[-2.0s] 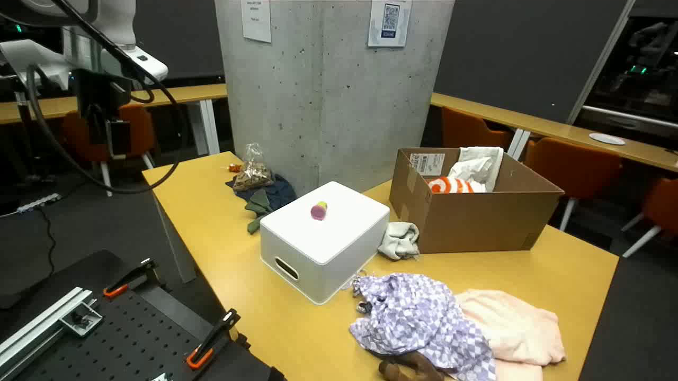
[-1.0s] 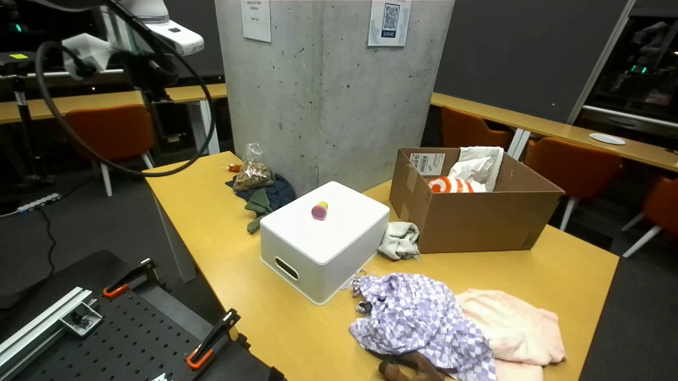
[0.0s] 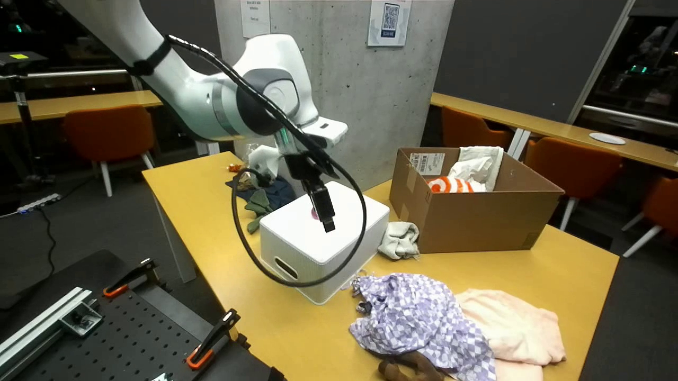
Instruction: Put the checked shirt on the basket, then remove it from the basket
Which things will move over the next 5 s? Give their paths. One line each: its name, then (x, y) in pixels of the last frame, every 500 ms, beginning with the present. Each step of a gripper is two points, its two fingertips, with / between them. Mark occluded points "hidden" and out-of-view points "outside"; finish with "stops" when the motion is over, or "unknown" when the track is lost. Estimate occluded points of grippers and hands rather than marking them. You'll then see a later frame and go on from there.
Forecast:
purple checked shirt: (422, 322) (422, 322) (422, 322) (422, 322) (422, 322) (423, 322) (422, 321) (411, 307) (381, 270) (352, 232) (337, 211)
gripper: (331, 229)/(320, 209) (365, 274)/(355, 249) (381, 314)/(373, 286) (382, 331)/(376, 304) (384, 351)/(380, 332) (392, 347)/(392, 344) (406, 324)/(405, 322) (430, 269)/(429, 266) (394, 169)/(393, 168) (329, 141)/(328, 140) (315, 136)/(314, 135)

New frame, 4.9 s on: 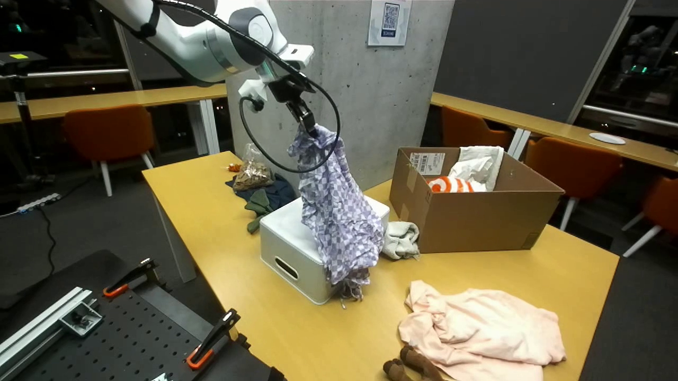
gripper: (315, 136)/(314, 135) (312, 130)/(311, 130) (308, 133)/(303, 130) (319, 146)/(306, 141) (326, 180)/(309, 174) (325, 185)/(305, 179) (335, 200)/(313, 194) (331, 207)/(311, 200) (340, 219)/(319, 211) (337, 221)/(319, 214) (333, 221)/(320, 215)

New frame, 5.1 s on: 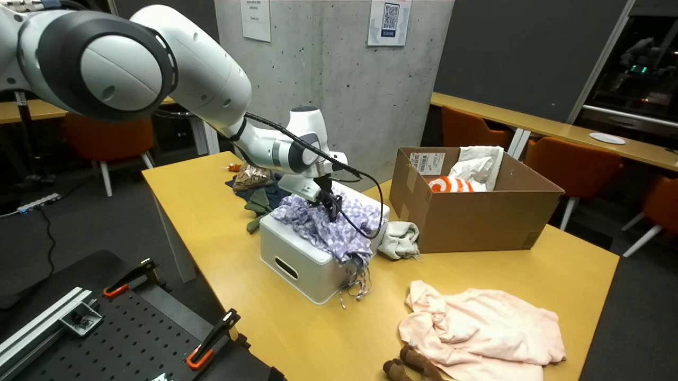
purple checked shirt: (331, 222) (334, 215) (353, 190) (371, 172) (367, 156) (344, 153) (321, 151) (311, 165) (311, 190) (311, 210) (311, 211)
gripper: (333, 220)/(320, 215) (345, 197)/(331, 192) (367, 160)/(351, 156) (395, 145)/(376, 141) (377, 77)/(358, 78) (340, 34)/(322, 37) (327, 89)/(312, 88) (318, 147)/(305, 144) (322, 178)/(310, 174) (327, 196)/(315, 190) (341, 191)/(323, 183)

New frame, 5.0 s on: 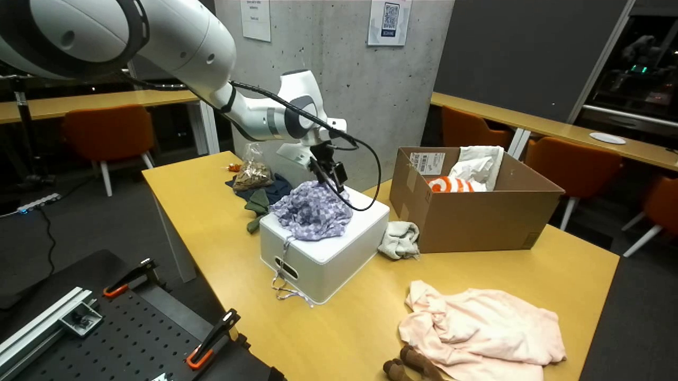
purple checked shirt: (311, 211) (311, 211) (311, 211) (312, 211) (312, 211) (314, 210) (326, 204) (355, 183) (355, 156) (393, 148) (409, 254)
gripper: (341, 191)/(323, 183) (335, 182)/(316, 174) (310, 203)/(293, 193) (312, 202)/(294, 192) (308, 212)/(300, 207) (315, 201)/(314, 201) (345, 160)/(344, 160) (360, 115)/(359, 115) (363, 85)/(362, 85) (414, 53)/(413, 53) (392, 168)/(391, 168)

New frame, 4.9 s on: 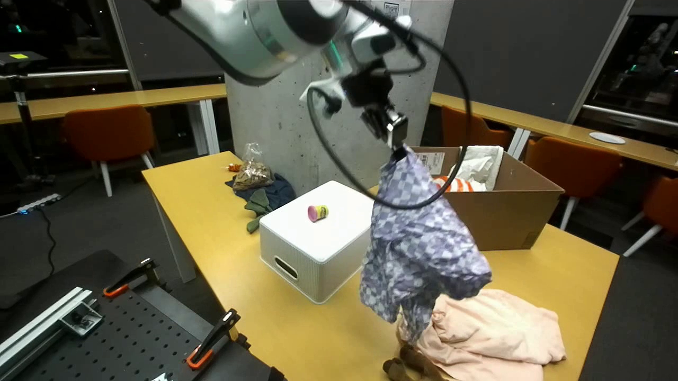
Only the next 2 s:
purple checked shirt: (418, 249) (350, 284) (346, 304) stops
gripper: (404, 154)/(403, 154) (330, 232)/(330, 232) (323, 278)/(323, 278) (336, 287)/(333, 275) (340, 270)/(334, 243)

